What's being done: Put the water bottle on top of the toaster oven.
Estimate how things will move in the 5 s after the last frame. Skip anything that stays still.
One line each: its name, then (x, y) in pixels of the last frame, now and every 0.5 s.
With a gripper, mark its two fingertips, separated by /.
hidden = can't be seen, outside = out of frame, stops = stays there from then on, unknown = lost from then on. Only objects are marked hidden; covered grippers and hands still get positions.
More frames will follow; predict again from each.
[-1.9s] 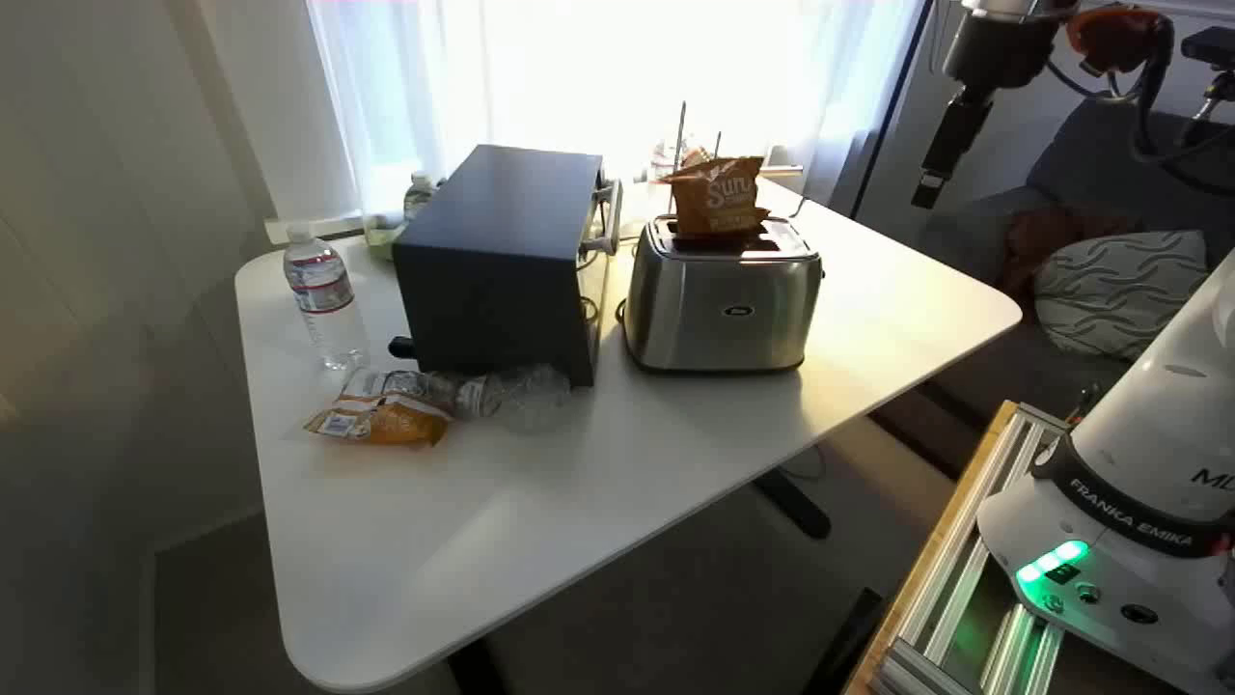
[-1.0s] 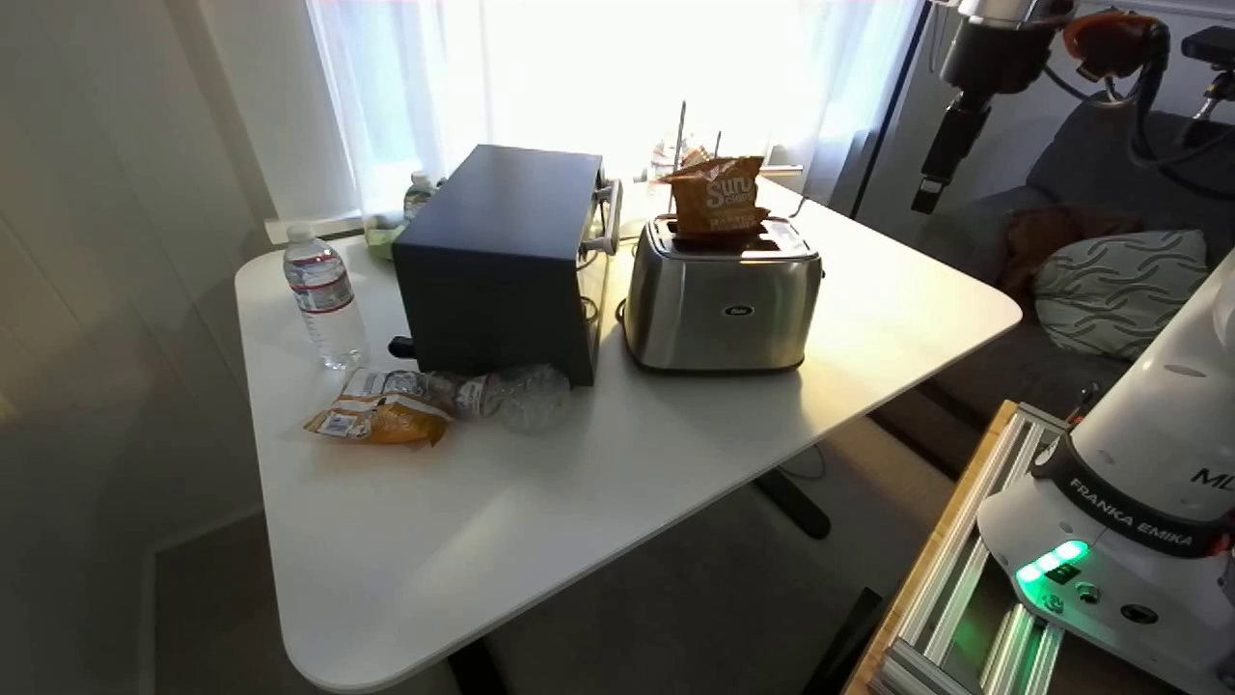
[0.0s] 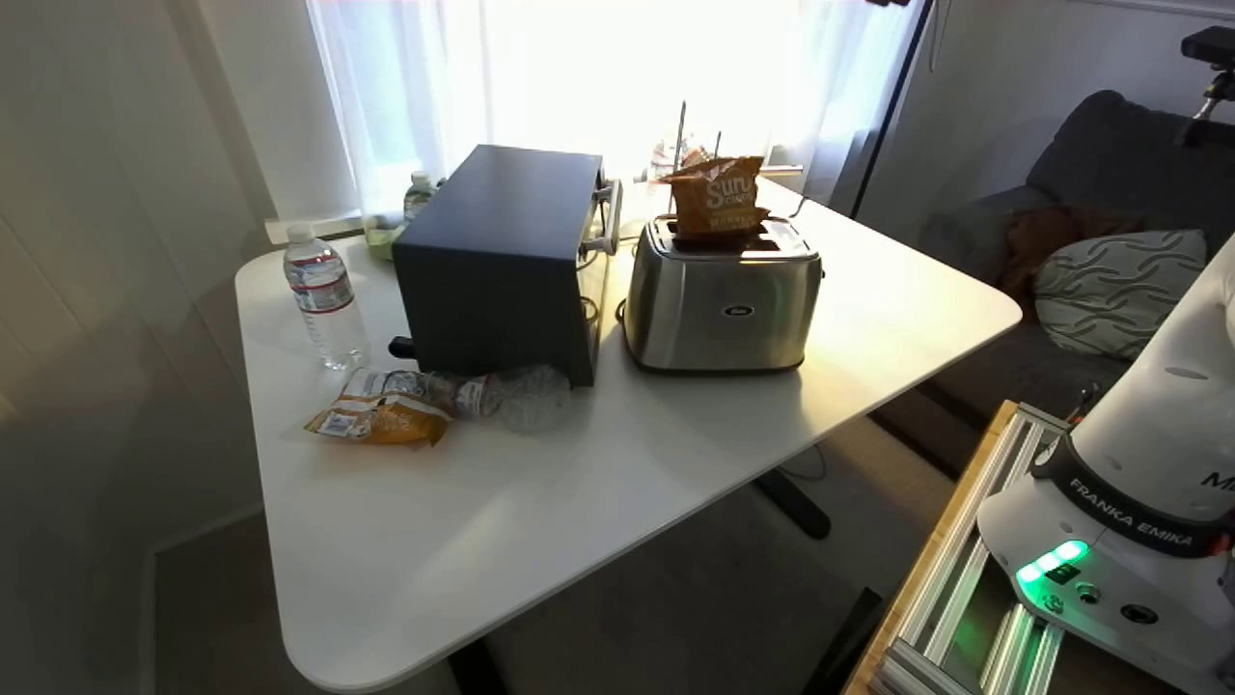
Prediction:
gripper: (897, 3)/(876, 4) outside outside (732, 51)/(696, 40) (731, 46)/(695, 34) (713, 54)/(673, 42) (698, 84)/(655, 82) (698, 107)/(657, 112) (694, 121)/(653, 127) (688, 127)/(662, 131) (680, 127)/(653, 131)

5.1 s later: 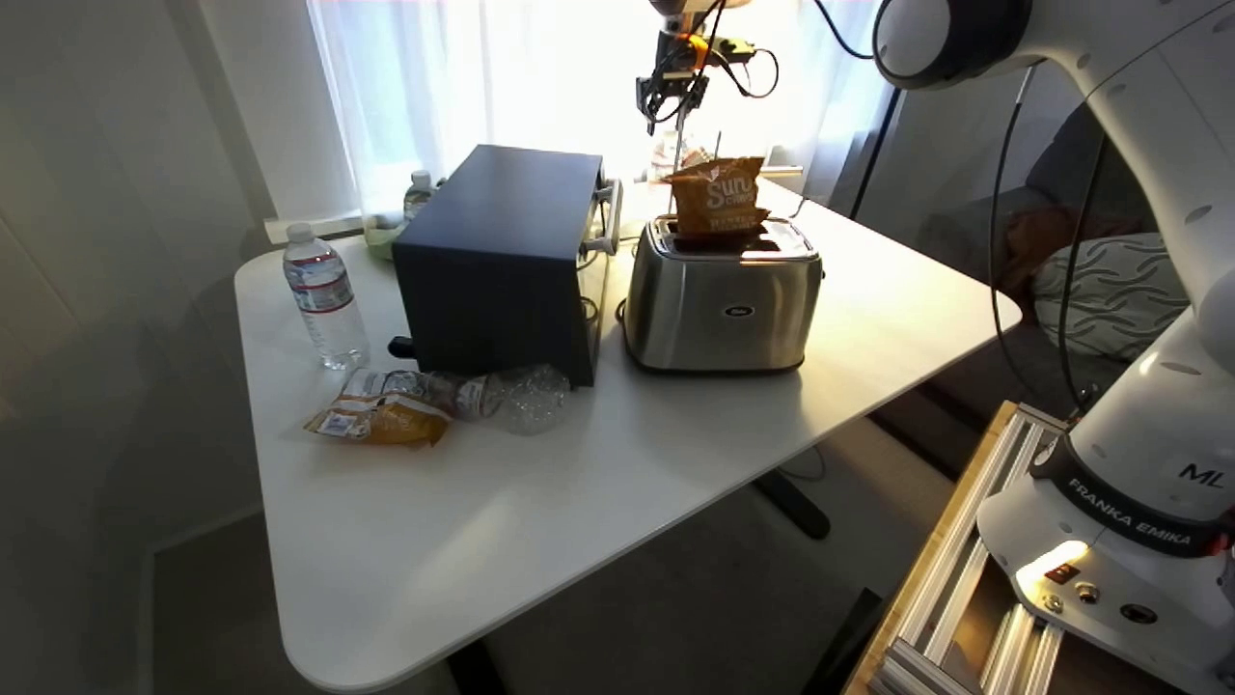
clear water bottle with red-edged label: (662, 176) (662, 176) (660, 161) (650, 128) (636, 93) (627, 92) (627, 86) (627, 65) (634, 53) (609, 75) (580, 90)
gripper: (679, 129)/(653, 133) (672, 134)/(659, 136) (673, 122)/(659, 124) (666, 67)/(652, 68) (650, 38)/(638, 40) (641, 32)/(630, 35) (646, 35)/(635, 39) outside/(634, 4) outside outside outside/(592, 10)

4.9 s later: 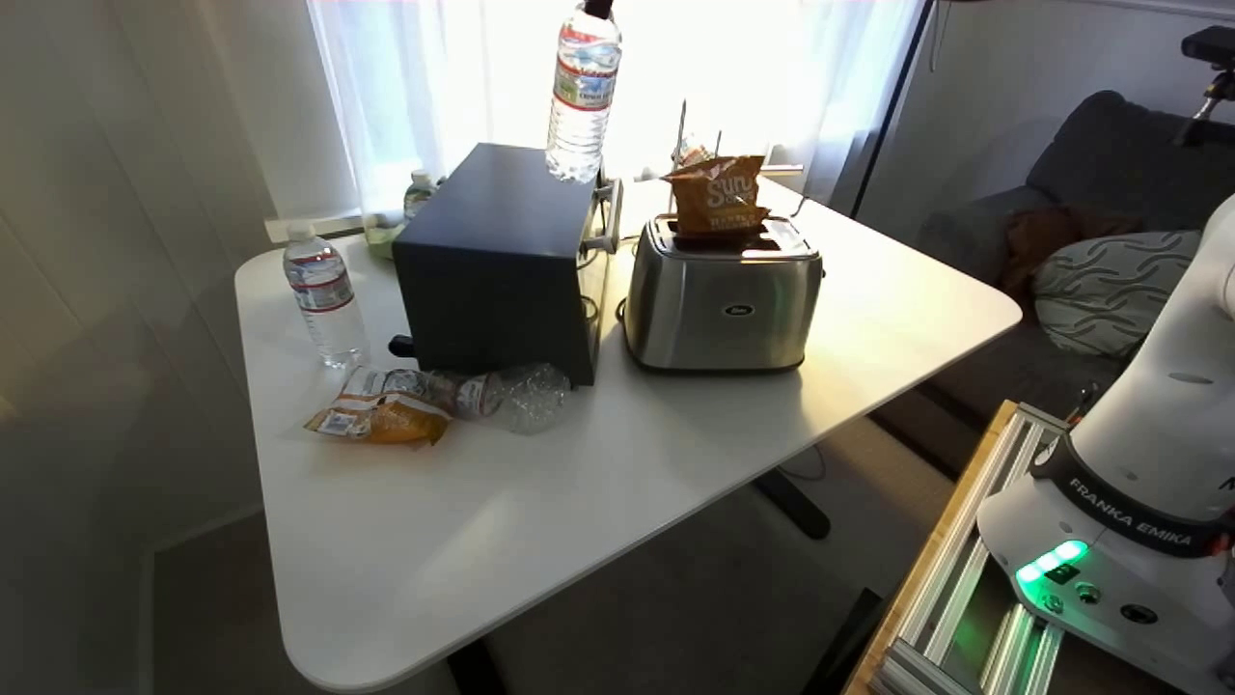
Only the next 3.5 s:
clear water bottle with red-edged label: (583, 89) (560, 95) (536, 108) (515, 130) (509, 143) stops
gripper: outside/(596, 10) outside outside/(544, 11) (516, 27)/(519, 38) (508, 37)/(510, 50) outside outside outside/(683, 5)

